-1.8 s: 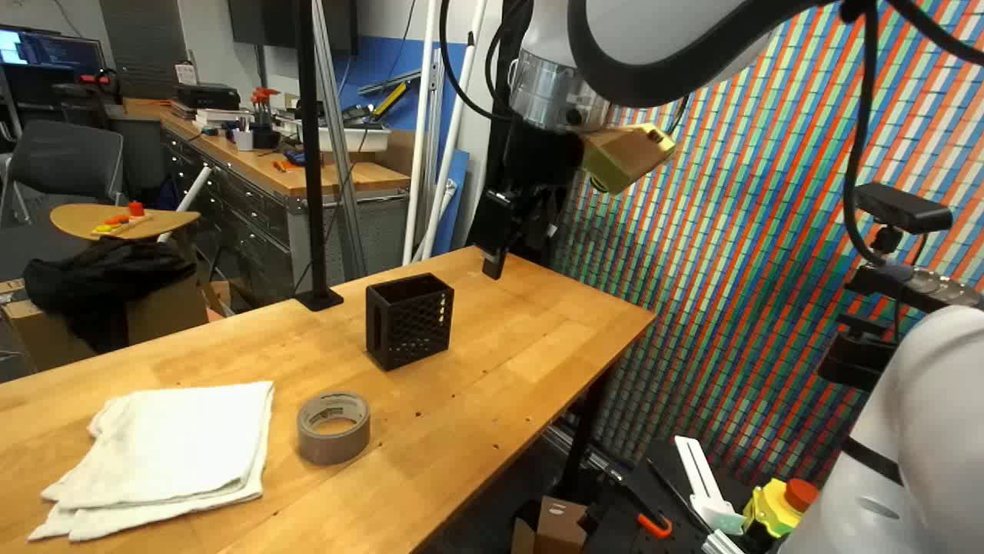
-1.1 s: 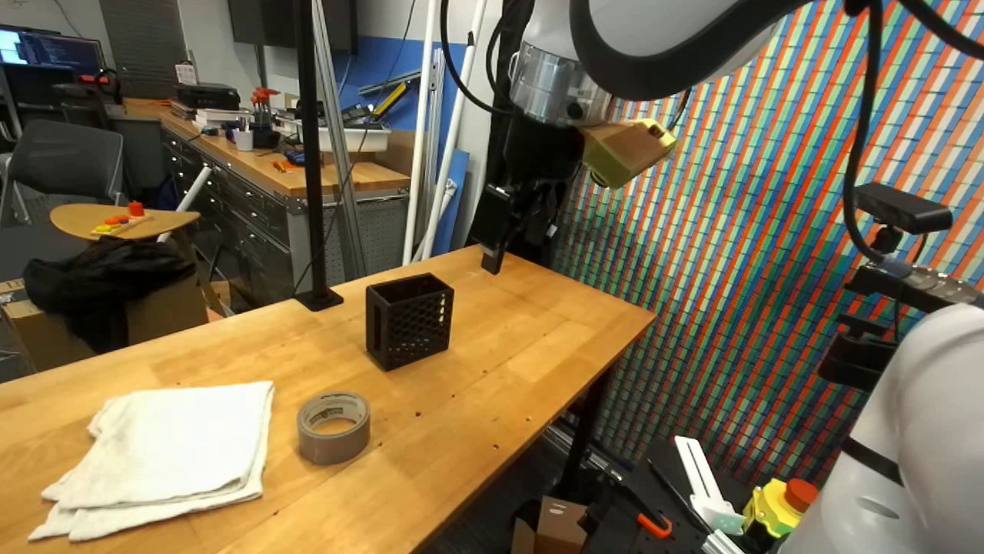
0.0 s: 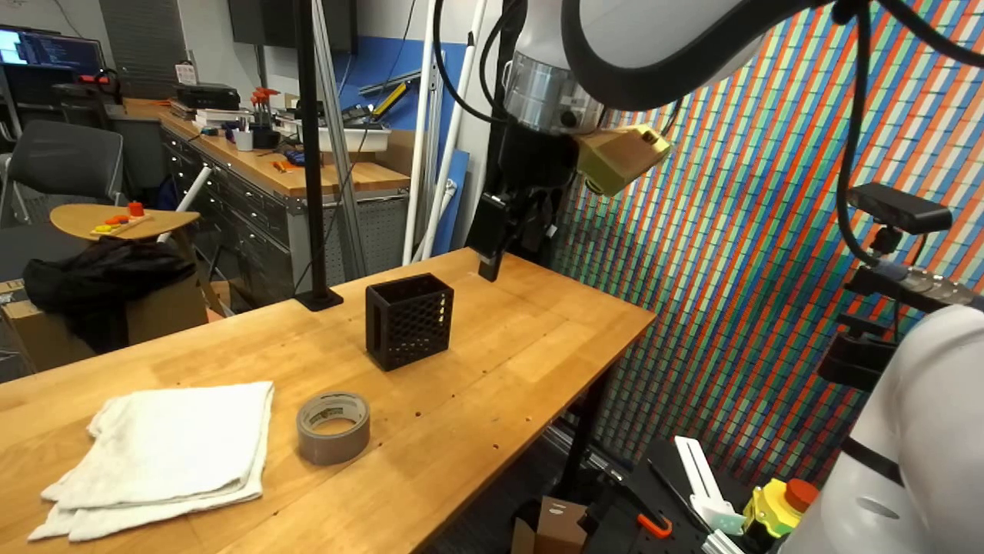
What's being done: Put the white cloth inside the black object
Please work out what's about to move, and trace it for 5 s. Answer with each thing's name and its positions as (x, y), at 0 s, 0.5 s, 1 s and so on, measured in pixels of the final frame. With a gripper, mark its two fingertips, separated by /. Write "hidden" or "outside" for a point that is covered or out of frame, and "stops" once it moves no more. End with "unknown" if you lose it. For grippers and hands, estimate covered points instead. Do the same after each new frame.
white cloth: (168, 457) (168, 457) (168, 457) (168, 457) (168, 457) (168, 457) (168, 457) (169, 457) (173, 458) (176, 453) (191, 417)
gripper: (527, 246)/(489, 274) (452, 242)/(412, 281) (323, 237)/(274, 282) (229, 268)/(173, 313) (184, 323)/(124, 368) (175, 375)/(117, 422) (181, 421)/(130, 474) (189, 427)/(139, 479) (178, 451)/(149, 482) (160, 471)/(160, 472) (162, 414)/(159, 417)

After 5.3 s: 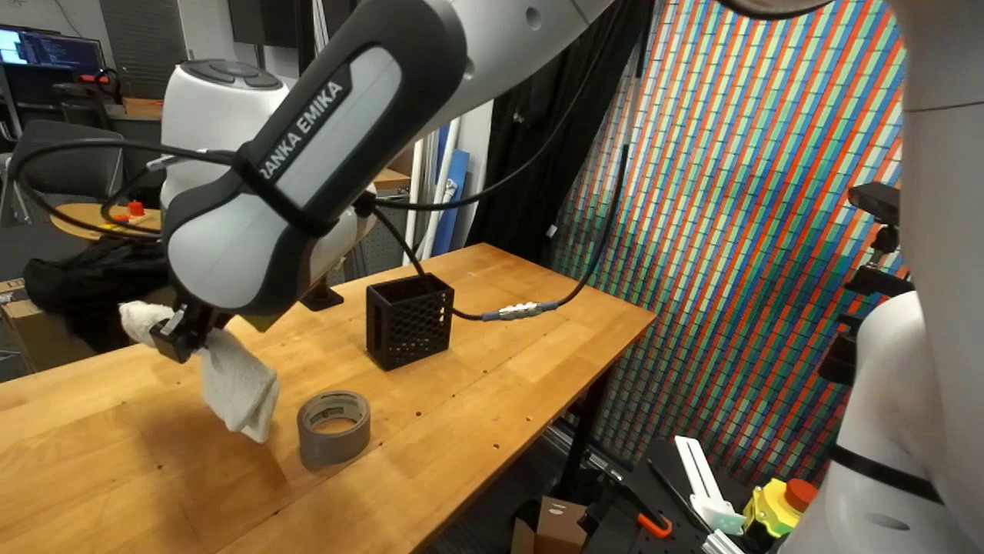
white cloth: (217, 371) (306, 296) (367, 263) (395, 261) (412, 271) (423, 290) (424, 302) (429, 303) (424, 295) stops
gripper: (202, 350)/(200, 351) (300, 272)/(299, 273) (366, 236)/(365, 237) (397, 235)/(396, 236) (407, 255)/(406, 256) (412, 277)/(411, 278) (404, 295)/(403, 295) (414, 303)/(413, 304) (406, 316)/(404, 316) (403, 327)/(402, 328) (402, 310)/(392, 314)

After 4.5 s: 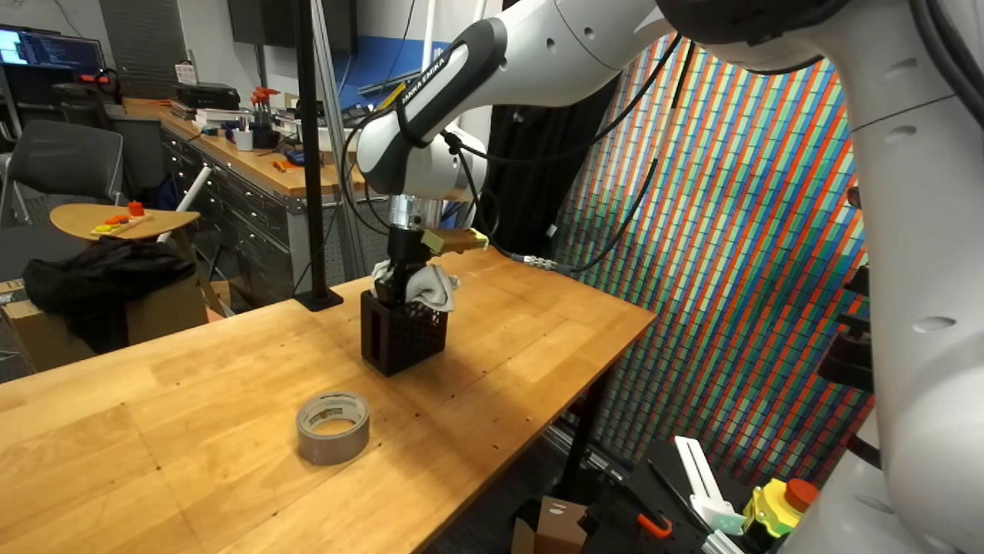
white cloth: (420, 288) (417, 292) (413, 292) (409, 288) (409, 288) (409, 288) (409, 292) (406, 302) (404, 305) (399, 306) (394, 308)
gripper: (403, 327)/(402, 328) (402, 308)/(391, 312) (401, 277)/(373, 289) (403, 252)/(383, 264) (391, 264)/(389, 265) (394, 275)/(393, 277) (401, 293)/(400, 294) (398, 337)/(397, 338) (394, 337)/(392, 338) (394, 270)/(393, 271) (406, 242)/(405, 243)

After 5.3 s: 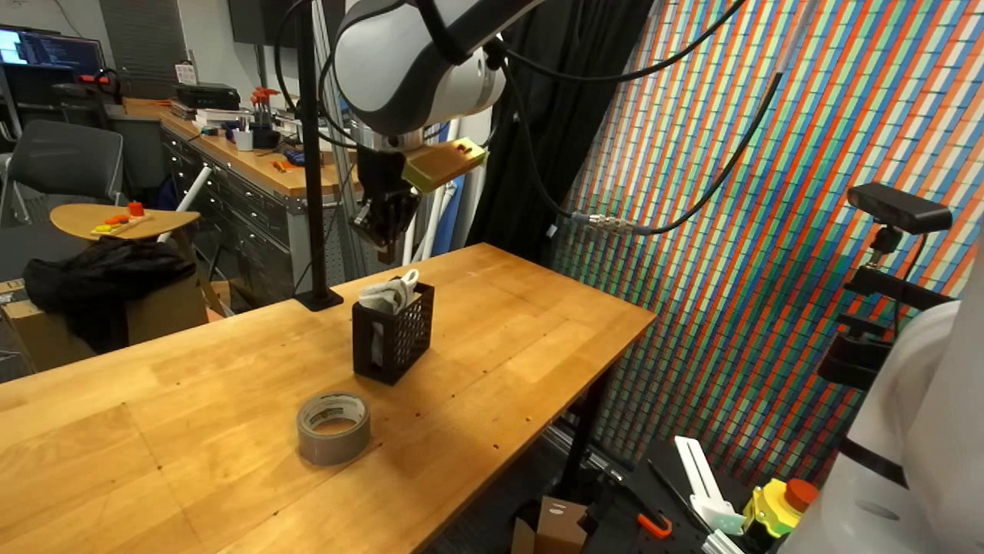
white cloth: (391, 309) (391, 309) (391, 310) (391, 311) (391, 312) (391, 313) (391, 317) (391, 321) (388, 326) (384, 331) (375, 329)
gripper: (389, 259)/(387, 260) (360, 282)/(358, 283) (367, 289)/(365, 290) (383, 286)/(382, 287) (391, 288)/(389, 289) (396, 288)/(395, 289) (399, 299)/(398, 301) (398, 308)/(397, 309) (396, 336)/(395, 337) (394, 347)/(393, 348) (378, 327)/(377, 328)

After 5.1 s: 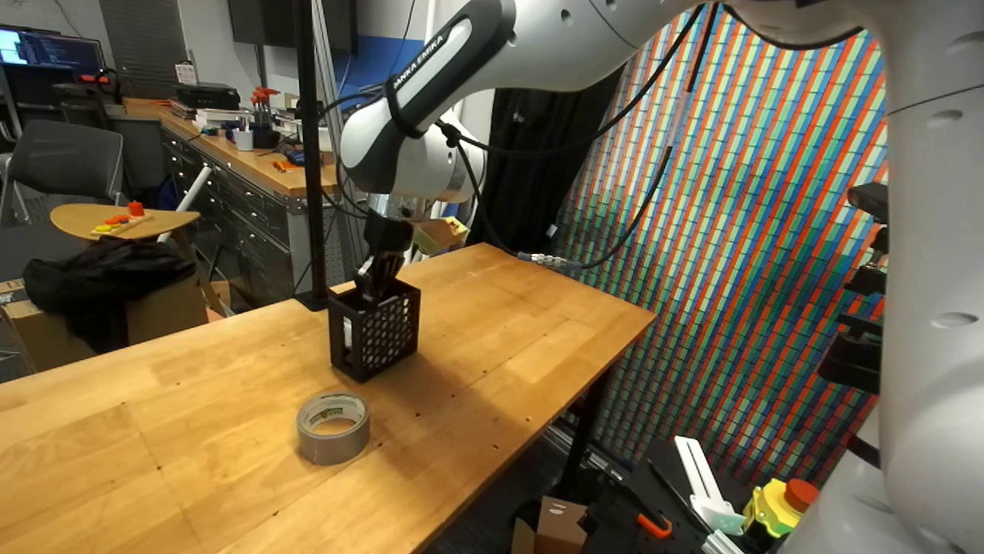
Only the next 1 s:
gripper: (371, 312)/(370, 312) (357, 267)/(353, 270) (358, 264)/(347, 270)

